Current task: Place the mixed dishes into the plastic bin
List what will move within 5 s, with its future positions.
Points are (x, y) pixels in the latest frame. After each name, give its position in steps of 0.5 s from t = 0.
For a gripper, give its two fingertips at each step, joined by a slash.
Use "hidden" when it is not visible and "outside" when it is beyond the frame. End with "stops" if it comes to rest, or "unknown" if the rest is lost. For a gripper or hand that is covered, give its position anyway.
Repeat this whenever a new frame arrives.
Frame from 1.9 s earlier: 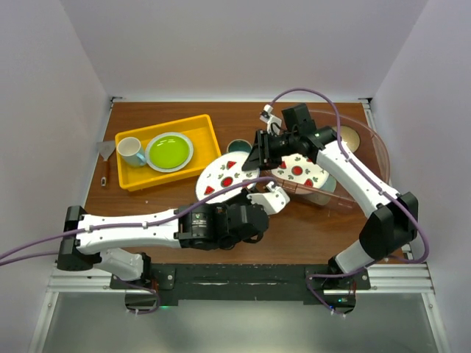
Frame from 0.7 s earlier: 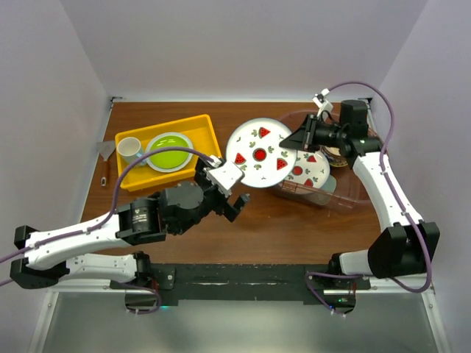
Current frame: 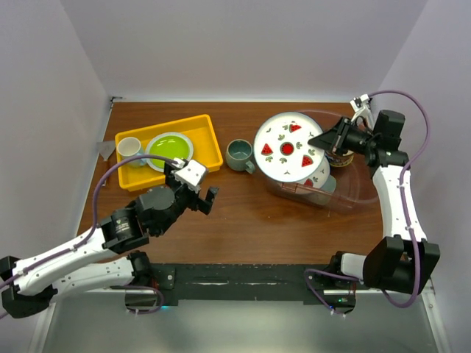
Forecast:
white watermelon-pattern plate: (289, 147) (295, 148) (299, 150) (301, 151) (303, 153) (305, 153) (305, 154) (307, 154) (308, 154) (309, 155) (306, 162)
robot's left gripper: (192, 169)/(218, 186) (183, 173)/(208, 187) stops
robot's right gripper: (310, 141)/(311, 141) (316, 141)/(316, 141) (320, 143)/(321, 143) (321, 144)/(322, 144) (323, 145)/(324, 145) (325, 146)/(326, 146) (326, 148)/(327, 148) (325, 149)/(326, 149) (325, 150)/(325, 151) (329, 151)/(330, 151) (324, 156)/(325, 157)

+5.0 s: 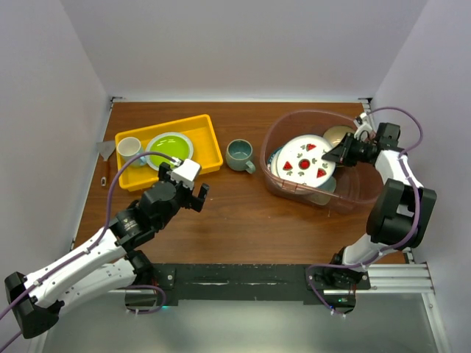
robot's left gripper: (180, 174)/(205, 188) (180, 174)/(205, 188) (180, 174)/(205, 188) (180, 174)/(205, 188) (180, 174)/(205, 188) (180, 174)/(205, 187) (179, 174)/(205, 187) (180, 174)/(205, 187) (180, 174)/(205, 187) (187, 176)/(211, 189) (207, 187)/(230, 193)
robot's right gripper: (323, 157)/(324, 158) (323, 159)/(328, 161) (326, 156)/(337, 158) (325, 156)/(342, 154) (320, 159)/(337, 154) (318, 160)/(334, 152) stops

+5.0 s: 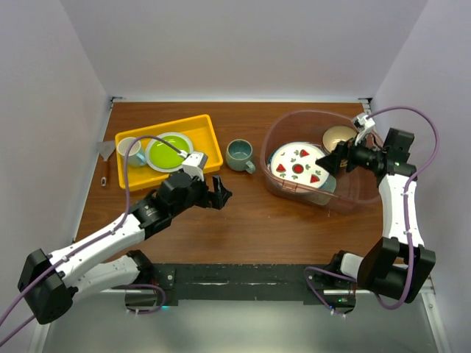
robot's left gripper: (208, 187)/(230, 193) (212, 191)/(233, 191) (213, 192)/(234, 191) (215, 190)/(236, 189) (216, 192)/(237, 189) (217, 193)/(238, 190) (219, 192)/(240, 188) (222, 185)/(243, 178) (225, 168)/(243, 158) (227, 165)/(239, 156) (228, 167)/(230, 166)

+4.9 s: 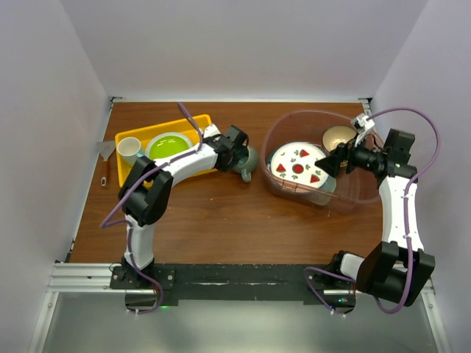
teal ceramic mug: (245, 161) (236, 169) (225, 174) (216, 193) (215, 203) (216, 205) (215, 204) (220, 200) (219, 196) (217, 196) (225, 203)
robot's left gripper: (229, 165)/(230, 164) (220, 173)/(221, 172) (208, 176)/(210, 175) (199, 191)/(201, 191) (200, 201)/(202, 200) (202, 202)/(204, 202) (200, 203)/(201, 203) (203, 196)/(205, 196) (199, 194)/(201, 193) (198, 194)/(200, 193) (201, 187)/(212, 182)
robot's right gripper: (316, 162)/(330, 152) (316, 163)/(330, 152) (316, 163)/(330, 152) (315, 163)/(328, 153) (286, 168)/(296, 149) (250, 193)/(255, 169) (233, 192)/(242, 169) (213, 191)/(228, 169) (216, 178)/(222, 171) (217, 175)/(218, 174) (230, 185)/(231, 184)

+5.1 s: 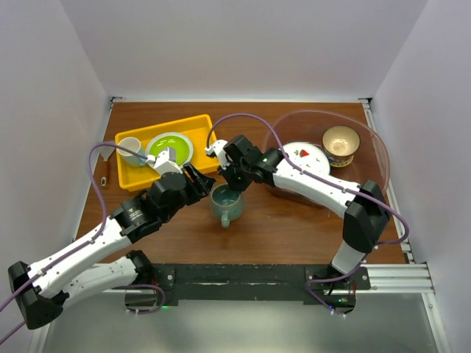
teal ceramic mug: (227, 204) (231, 198) (239, 192) (253, 184) (274, 172) (293, 160) (304, 156) (312, 155) (308, 156) (305, 160) (303, 161)
robot's left gripper: (201, 185)/(214, 180) (200, 180)/(221, 179) (189, 167)/(213, 173) (171, 160)/(199, 168) (165, 164)/(194, 173) (167, 175)/(195, 184) stops
robot's right gripper: (232, 186)/(233, 185) (237, 182)/(238, 182) (243, 176)/(244, 175) (258, 167)/(259, 166) (282, 155)/(283, 154) (303, 145)/(304, 145) (318, 142)/(319, 142) (327, 144)/(328, 144) (320, 144)/(321, 144) (316, 146)/(317, 146) (313, 149)/(314, 148)

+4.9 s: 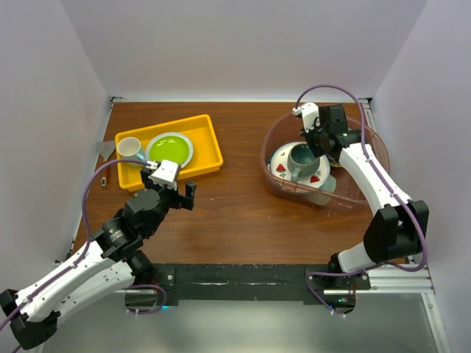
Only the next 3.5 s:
robot's left gripper: (168, 174)/(195, 184) (167, 174)/(195, 184) (167, 174)/(195, 184) (168, 174)/(195, 184) (166, 165)/(195, 173) (161, 154)/(191, 161) (157, 152)/(186, 159) (155, 153)/(184, 160)
robot's right gripper: (314, 148)/(315, 147) (311, 150)/(314, 148) (310, 146)/(318, 141) (308, 145)/(326, 134) (307, 144)/(334, 129) (303, 137)/(330, 127) (302, 135)/(328, 123) (304, 132)/(331, 122)

